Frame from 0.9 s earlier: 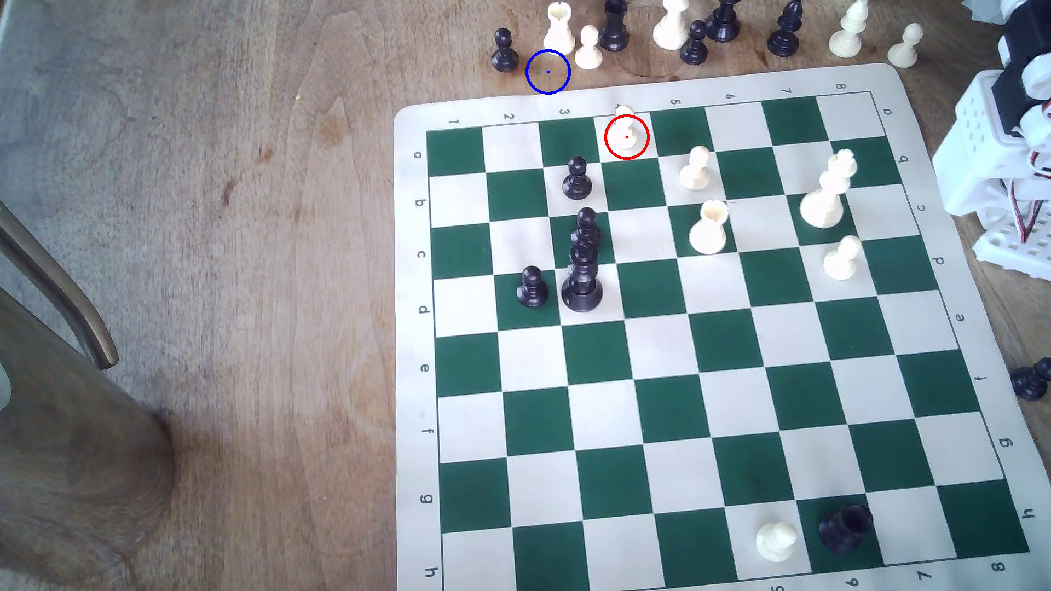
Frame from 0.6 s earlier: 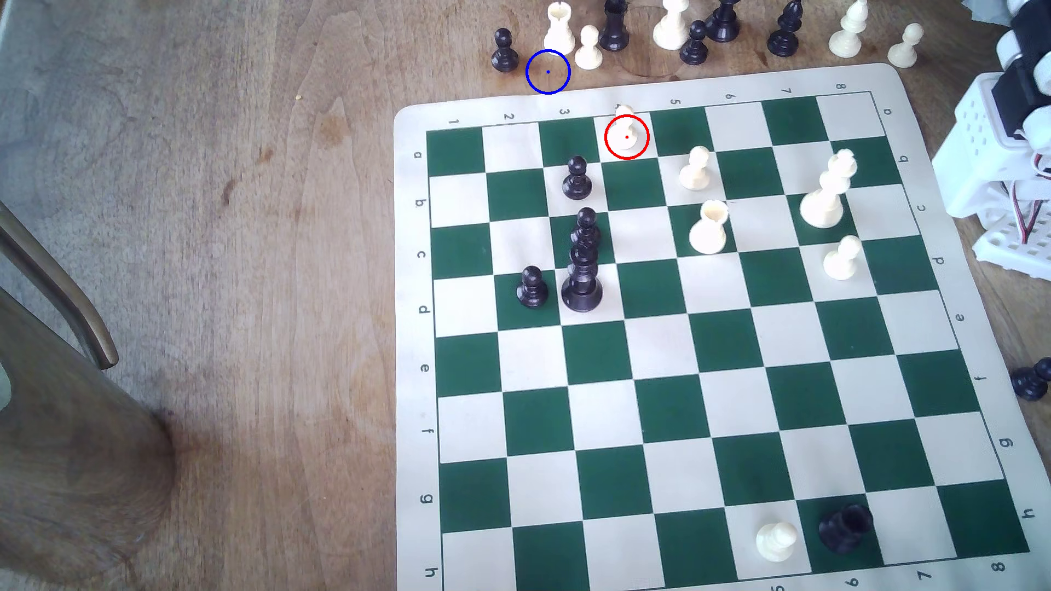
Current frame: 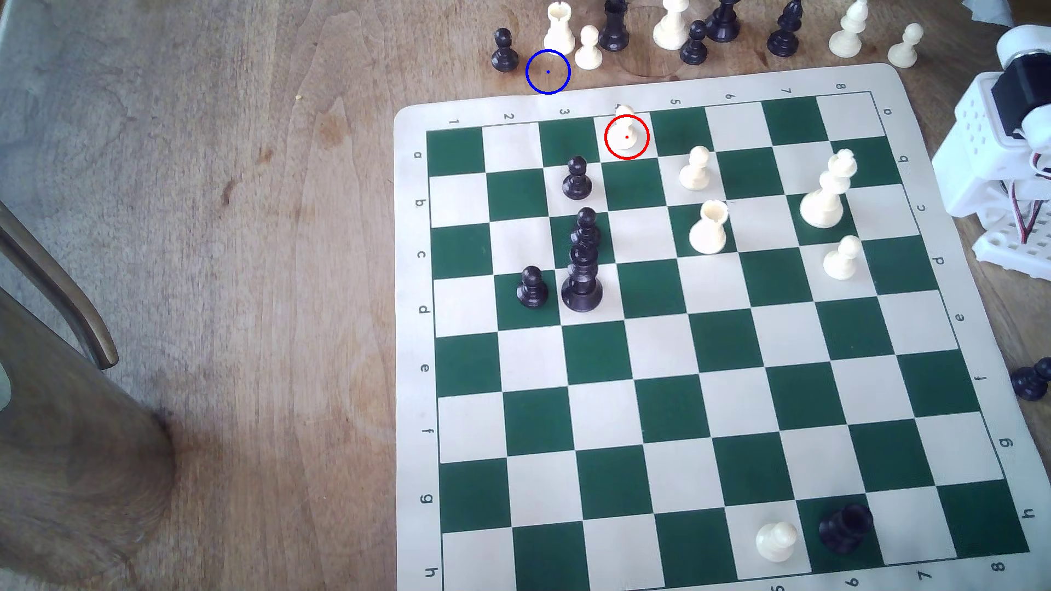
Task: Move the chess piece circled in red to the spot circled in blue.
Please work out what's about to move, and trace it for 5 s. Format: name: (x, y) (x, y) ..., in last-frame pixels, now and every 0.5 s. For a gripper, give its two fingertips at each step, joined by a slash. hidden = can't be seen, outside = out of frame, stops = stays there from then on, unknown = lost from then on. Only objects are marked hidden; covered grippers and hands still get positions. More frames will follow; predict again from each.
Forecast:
white pawn: (626, 131) (626, 131) (626, 131) (626, 131) (626, 131) (626, 131) (626, 131) (626, 131) (627, 131) (634, 112) (595, 59)
gripper: outside outside outside (612, 73)/(620, 53) (604, 115)/(613, 95) (609, 139)/(617, 120) (604, 140)/(612, 123) (607, 149)/(613, 135) (603, 150)/(606, 143) (613, 145)/(615, 141) (564, 49)/(567, 45)

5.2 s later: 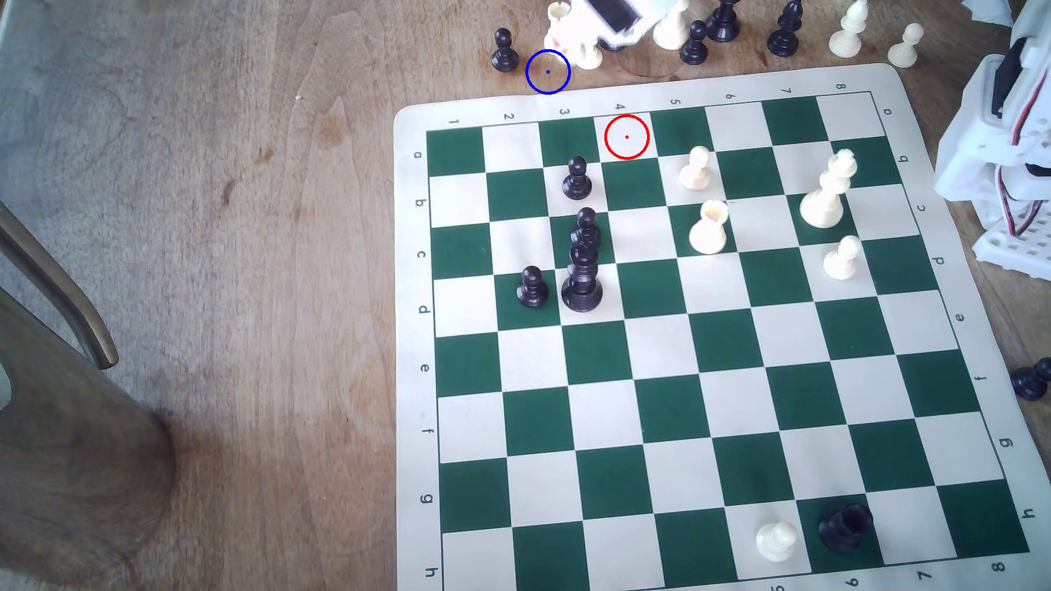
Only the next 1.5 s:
white pawn: (567, 31) (555, 62) stops
gripper: (542, 57)/(544, 54) (529, 75)/(531, 72) (523, 83)/(525, 79) (528, 87)/(530, 83)

